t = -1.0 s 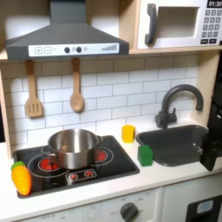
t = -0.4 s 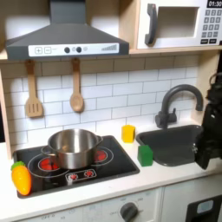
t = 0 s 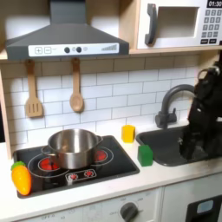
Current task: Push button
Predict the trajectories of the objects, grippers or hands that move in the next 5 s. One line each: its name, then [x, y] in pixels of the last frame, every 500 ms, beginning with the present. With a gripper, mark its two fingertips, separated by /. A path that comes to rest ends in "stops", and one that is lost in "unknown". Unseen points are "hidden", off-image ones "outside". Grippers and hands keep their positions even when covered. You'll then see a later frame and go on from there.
gripper: [184, 156]/[202, 152] [161, 144]/[169, 142] [140, 124]/[140, 124] [120, 101]/[120, 101] [103, 83]/[103, 83] [97, 75]/[97, 75] [89, 64]/[89, 64] [88, 54]/[88, 54] [82, 51]/[82, 51] [79, 49]/[79, 49] [77, 53]/[77, 53]

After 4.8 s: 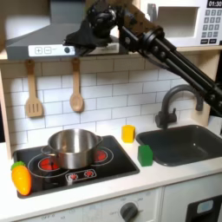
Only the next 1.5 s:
gripper: [77, 50]/[77, 50] [75, 52]/[75, 52] [74, 53]/[74, 53] [88, 54]/[88, 54]

